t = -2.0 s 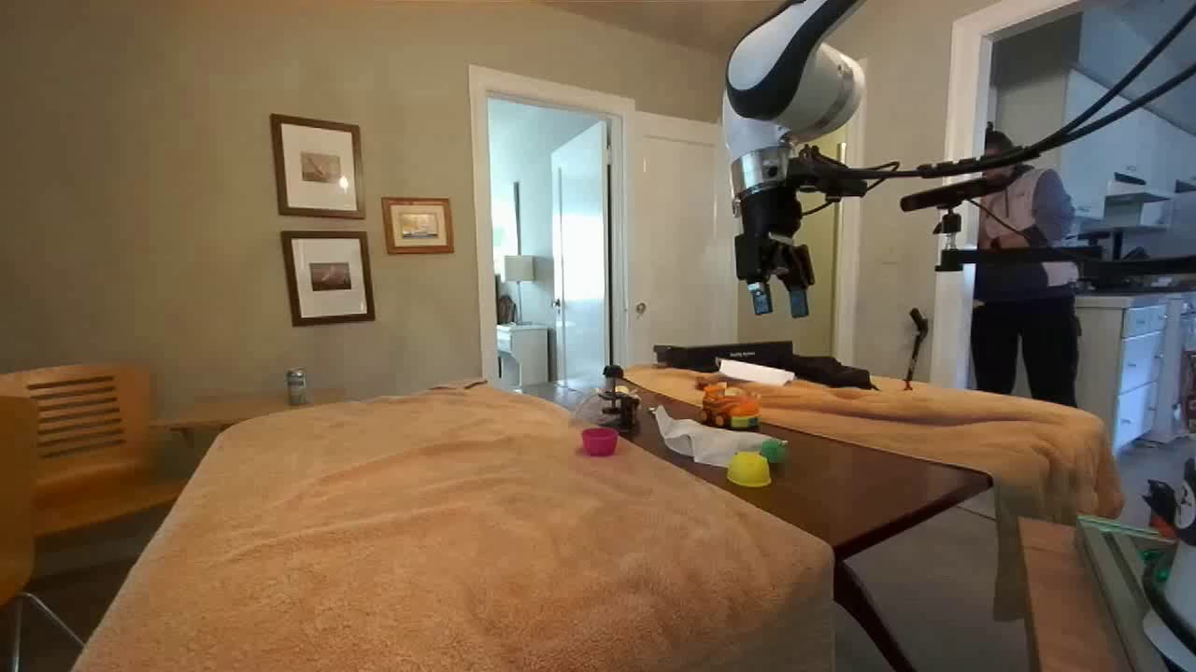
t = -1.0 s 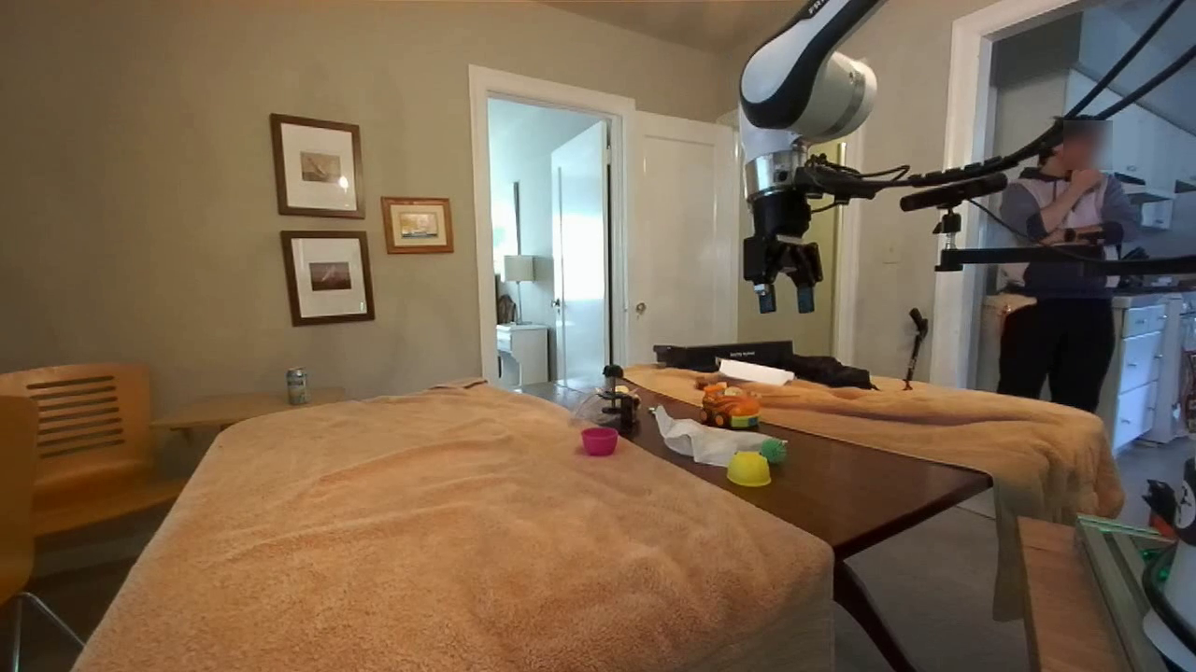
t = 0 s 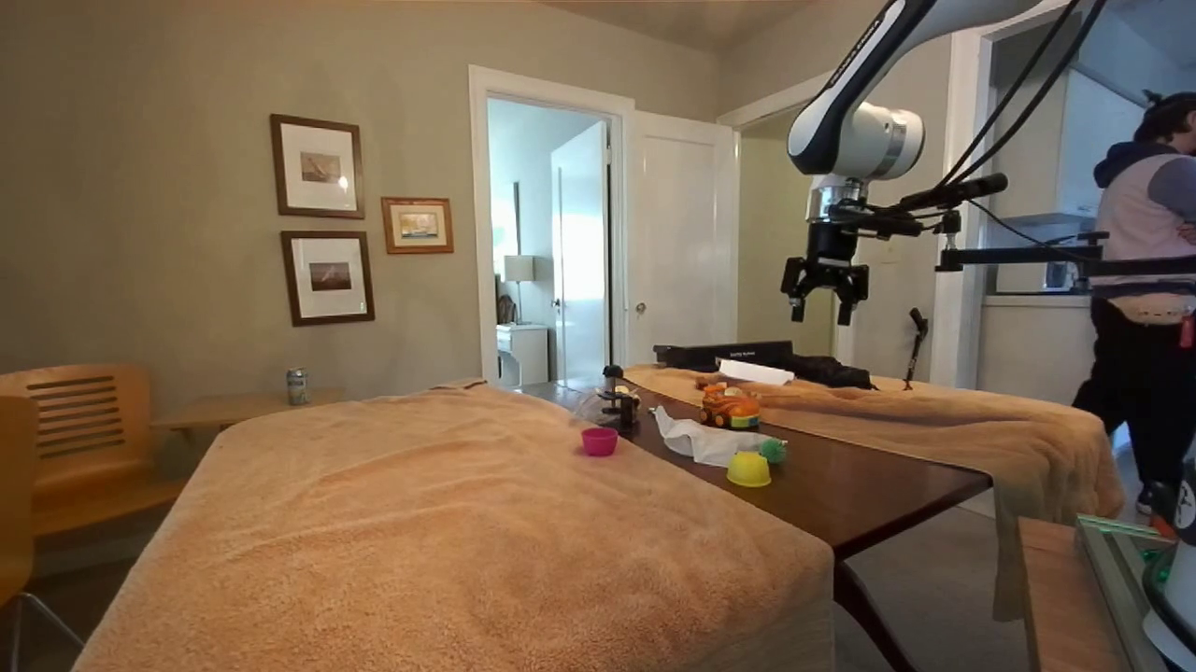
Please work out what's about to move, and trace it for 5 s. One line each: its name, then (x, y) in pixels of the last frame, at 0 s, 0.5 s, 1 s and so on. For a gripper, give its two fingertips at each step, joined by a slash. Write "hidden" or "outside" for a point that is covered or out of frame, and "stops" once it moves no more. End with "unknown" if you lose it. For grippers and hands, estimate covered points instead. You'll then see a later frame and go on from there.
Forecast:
gripper: (842, 324)/(799, 321) (824, 324)/(791, 325) (799, 340)/(776, 343) (775, 342)/(753, 344) (758, 351)/(732, 350) (757, 353)/(730, 353) (757, 366)/(730, 367) (755, 376)/(728, 378) (747, 384)/(721, 387) (738, 387)/(712, 391) (737, 392)/(711, 395)

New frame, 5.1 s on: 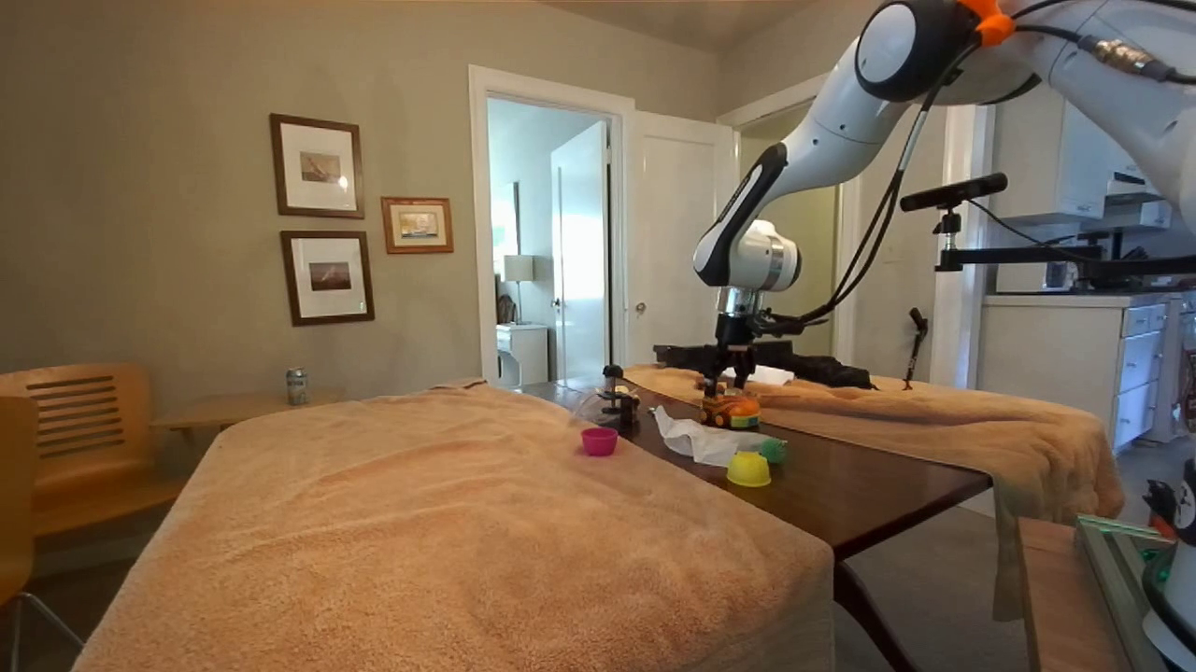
orange toy truck: (731, 407) (731, 407) (731, 407) (732, 408) (737, 412) (747, 415) (756, 419) stops
gripper: (737, 393)/(711, 396) (732, 396)/(712, 399) (731, 396)/(712, 399) (732, 397)/(713, 399) (738, 399)/(719, 402) (748, 402)/(730, 406) (757, 405)/(740, 409) stops

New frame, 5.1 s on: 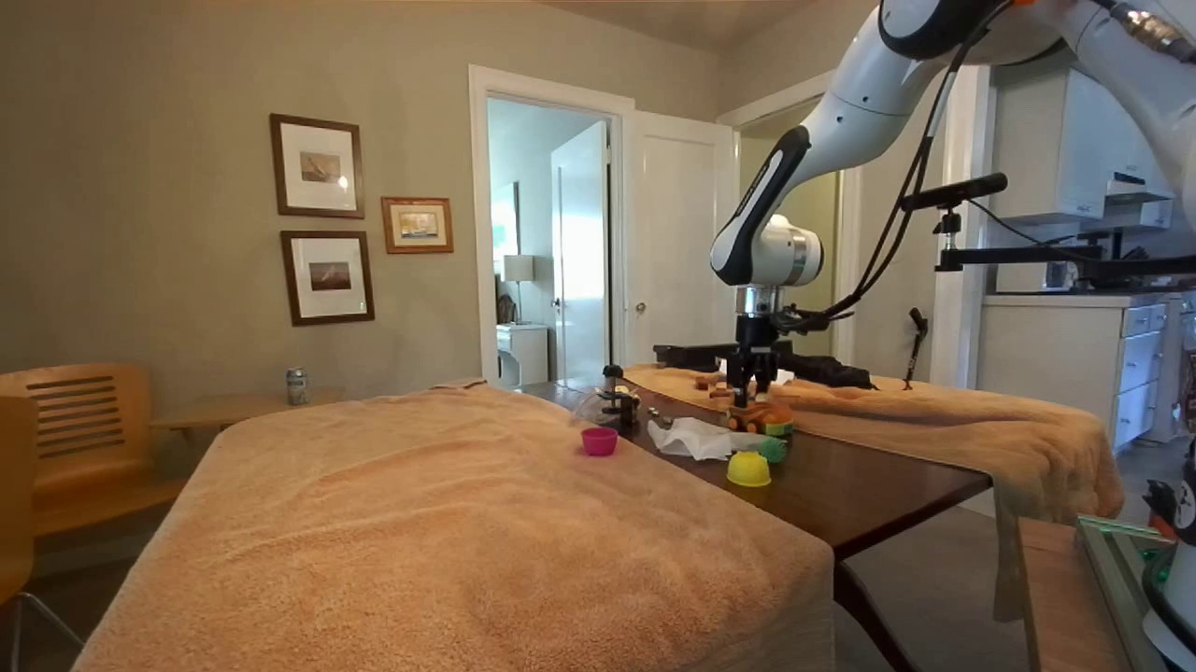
orange toy truck: (759, 418) (755, 414) (748, 411) (741, 409) (736, 406) stops
gripper: (760, 402)/(742, 406) (756, 399)/(737, 403) (749, 396)/(730, 401) (742, 393)/(723, 398) (736, 391)/(717, 395) (732, 390)/(713, 394) (734, 382)/(707, 387) (734, 373)/(706, 377) (727, 344)/(700, 345) (716, 331)/(690, 332) (712, 344)/(686, 345)

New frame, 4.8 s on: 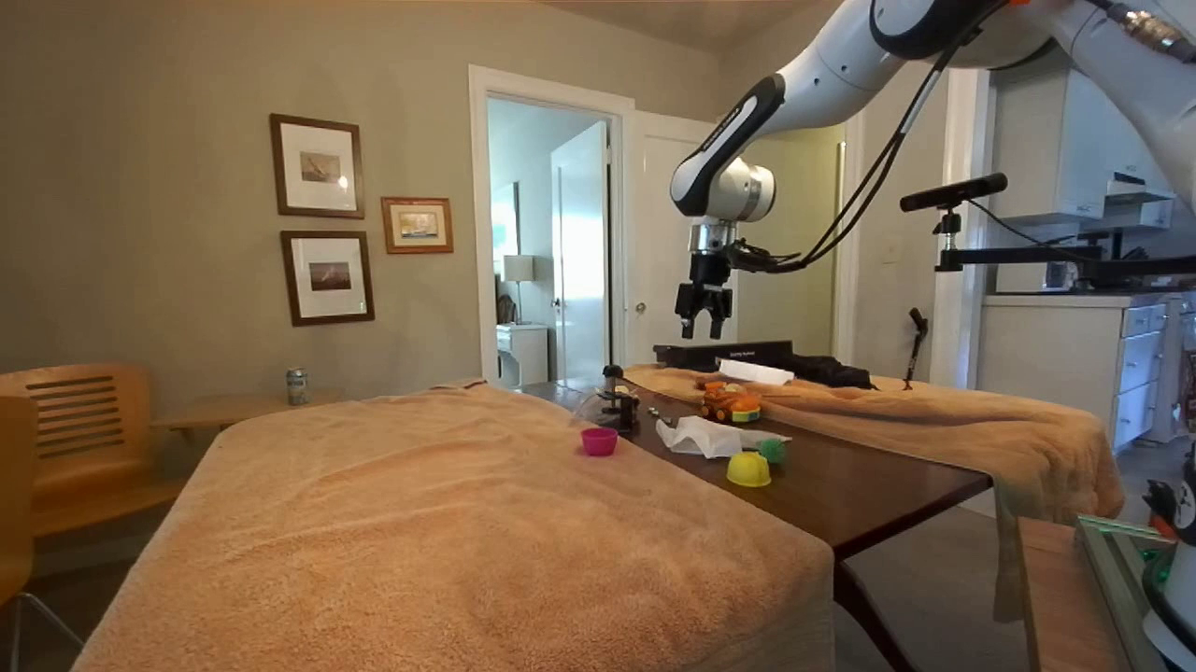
gripper: (715, 338)/(689, 338) (705, 354)/(680, 355) (693, 370)/(669, 373) (688, 382)/(664, 386) (698, 392)/(675, 396) (691, 400)/(670, 405) (685, 404)/(664, 410) (680, 405)/(659, 411) (674, 409)/(654, 416) (669, 416)/(658, 420) (665, 417)/(660, 419)

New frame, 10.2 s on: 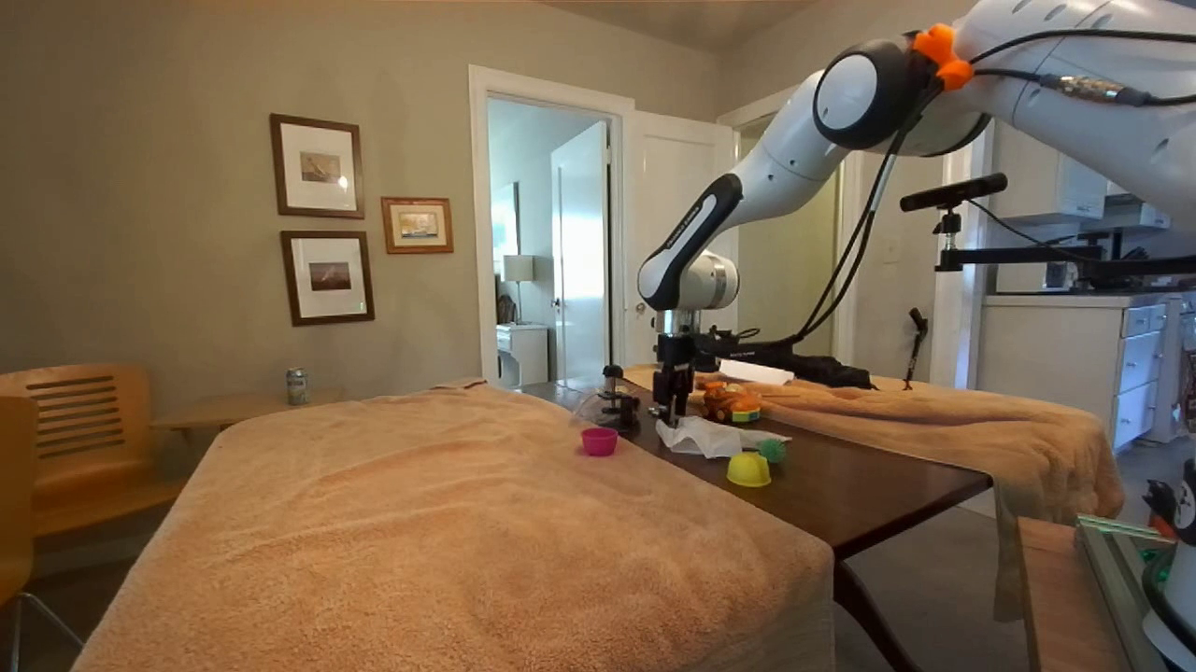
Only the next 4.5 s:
small dark piece: (671, 424) (671, 424) (671, 424) (654, 414) (648, 405) (634, 406) (620, 408) (608, 410) (603, 415) (602, 418)
gripper: (680, 413)/(666, 421) (676, 417)/(671, 420) (675, 417)/(670, 420) (657, 411)/(653, 414) (651, 405)/(648, 408) (643, 410)/(641, 412) (622, 415)/(620, 417) (610, 417)/(609, 420) stops

